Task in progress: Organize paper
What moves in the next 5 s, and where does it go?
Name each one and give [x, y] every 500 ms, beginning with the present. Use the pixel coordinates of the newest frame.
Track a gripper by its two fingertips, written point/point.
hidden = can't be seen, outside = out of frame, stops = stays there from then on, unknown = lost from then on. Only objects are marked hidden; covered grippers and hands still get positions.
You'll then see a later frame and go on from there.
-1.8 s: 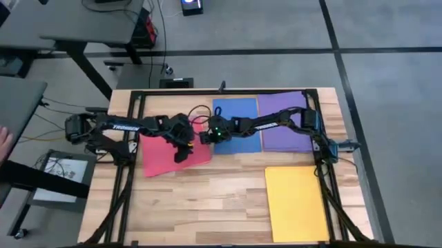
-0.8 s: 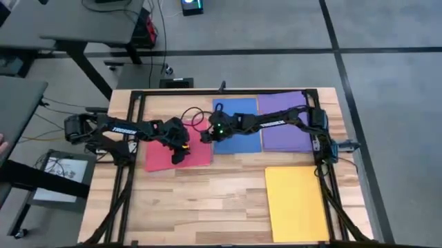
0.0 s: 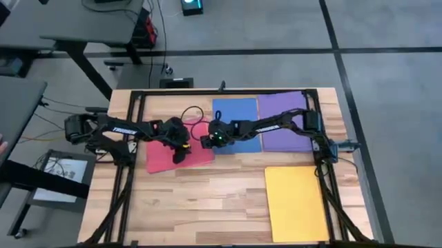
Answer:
left gripper: [189, 148]/[189, 144] [189, 148]/[189, 144] [189, 148]/[189, 144] [189, 148]/[189, 144] [189, 148]/[189, 144] [189, 148]/[189, 144] [189, 148]/[189, 144] [189, 148]/[190, 144] [190, 147]/[191, 143] [191, 147]/[192, 143] [177, 131]/[182, 128]

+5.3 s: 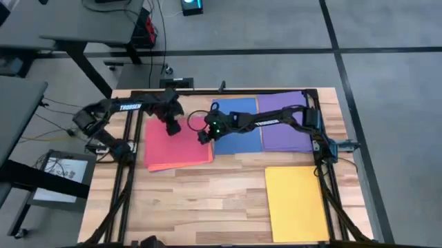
red paper sheet: [176, 141] [176, 138] [171, 142] [168, 144] [169, 143] [170, 137] [164, 138] [165, 137] [168, 138] [172, 135] [175, 133]
orange paper sheet: [178, 145] [178, 145] [177, 148] [176, 151] [176, 150] [176, 147] [172, 154] stops
right gripper: [210, 141]/[206, 135] [211, 143]/[207, 137] [213, 139]/[208, 132] [212, 134]/[207, 127] [213, 141]/[207, 135] [213, 141]/[208, 135] [212, 135]/[206, 130] [209, 129]/[200, 124] [206, 136]/[196, 128] [202, 139]/[192, 131] [197, 134]/[191, 130]

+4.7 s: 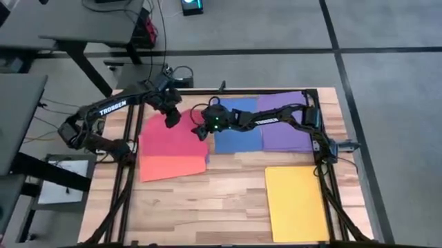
red paper sheet: [173, 134] [176, 133] [179, 133] [207, 141] [236, 181] [242, 206] [235, 201] [237, 195] stops
left gripper: [171, 115]/[173, 114] [171, 115]/[173, 114] [170, 115]/[176, 114] [163, 104]/[173, 101] [161, 114]/[172, 110] [165, 121]/[174, 117] [170, 130]/[177, 126] [172, 132]/[180, 128] [172, 134]/[180, 130] [172, 142]/[178, 138] [176, 151]/[179, 147]
right gripper: [202, 138]/[191, 131] [194, 132]/[191, 130] [198, 129]/[195, 127] [223, 136]/[221, 134] [246, 175]/[244, 174] [244, 188]/[242, 187] [237, 179]/[235, 178] [238, 174]/[235, 174] [237, 166]/[229, 166] [223, 158]/[216, 153] [207, 156]/[204, 147]

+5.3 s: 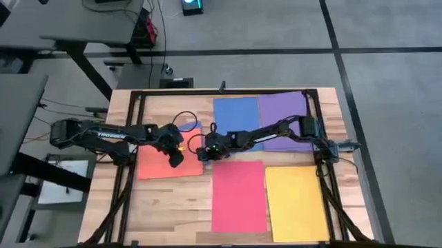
orange paper sheet: [170, 154] [171, 153] [173, 153] [172, 153] [172, 153] [172, 154] [173, 154] [173, 154] [185, 147] [205, 137] [226, 127]
right gripper: [207, 160]/[204, 152] [207, 161]/[205, 152] [206, 161]/[204, 153] [204, 162]/[203, 154] [203, 161]/[202, 153] [203, 159]/[202, 152] [202, 158]/[200, 152] [198, 157]/[197, 152] [206, 147]/[206, 144] [223, 132]/[221, 130] [238, 118]/[237, 116]

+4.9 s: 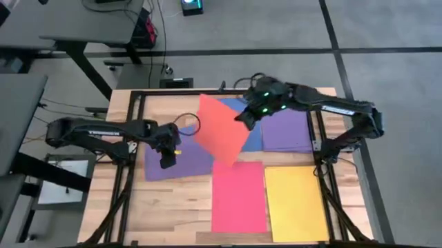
orange paper sheet: [222, 129] [244, 119] [242, 126] [236, 140] [213, 159] [191, 179] [168, 198] [174, 200] [177, 202] [170, 206] [170, 203]
purple paper sheet: [178, 153] [184, 143] [169, 131] [174, 130] [176, 130] [178, 130] stops
blue paper sheet: [178, 152] [184, 143] [168, 130] [173, 129] [175, 129] [177, 130] stops
left gripper: [178, 154]/[180, 151] [191, 144]/[192, 141] [177, 119]/[175, 116] [178, 106]/[175, 103] [163, 108]/[162, 105] [149, 110]/[148, 107] [135, 112]/[135, 109] [137, 112]/[136, 108] stops
right gripper: [235, 121]/[234, 118] [248, 108]/[247, 106] [247, 117]/[245, 115] [237, 136]/[235, 134] [213, 155]/[211, 153] [189, 174]/[187, 172] [164, 194]/[162, 192] [176, 182]/[173, 180] [184, 175]/[182, 173] [182, 181]/[180, 178] [188, 177]/[183, 174]

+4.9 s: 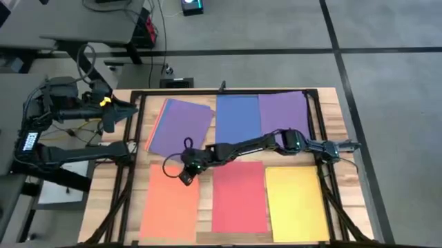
purple paper sheet: [180, 130] [180, 130] [180, 130] [180, 130] [180, 130] [180, 131] [180, 130] [180, 131] [188, 128] [223, 115] [260, 101]
left gripper: [139, 111]/[138, 107] [142, 113]/[142, 110] [152, 114]/[152, 110] [168, 121]/[168, 117] [174, 134]/[175, 131] [175, 137]/[176, 133] [175, 138]/[177, 135] [175, 138]/[177, 135] [176, 132]/[177, 129] [175, 121]/[177, 117] [173, 118]/[175, 114]
right gripper: [187, 178]/[182, 176] [192, 170]/[185, 168] [199, 151]/[190, 149] [205, 134]/[196, 130] [205, 143]/[198, 137] [198, 145]/[195, 138] [192, 144]/[190, 137] [189, 141]/[188, 137] [193, 133]/[192, 131] [223, 111]/[222, 108] [256, 94]/[255, 91]

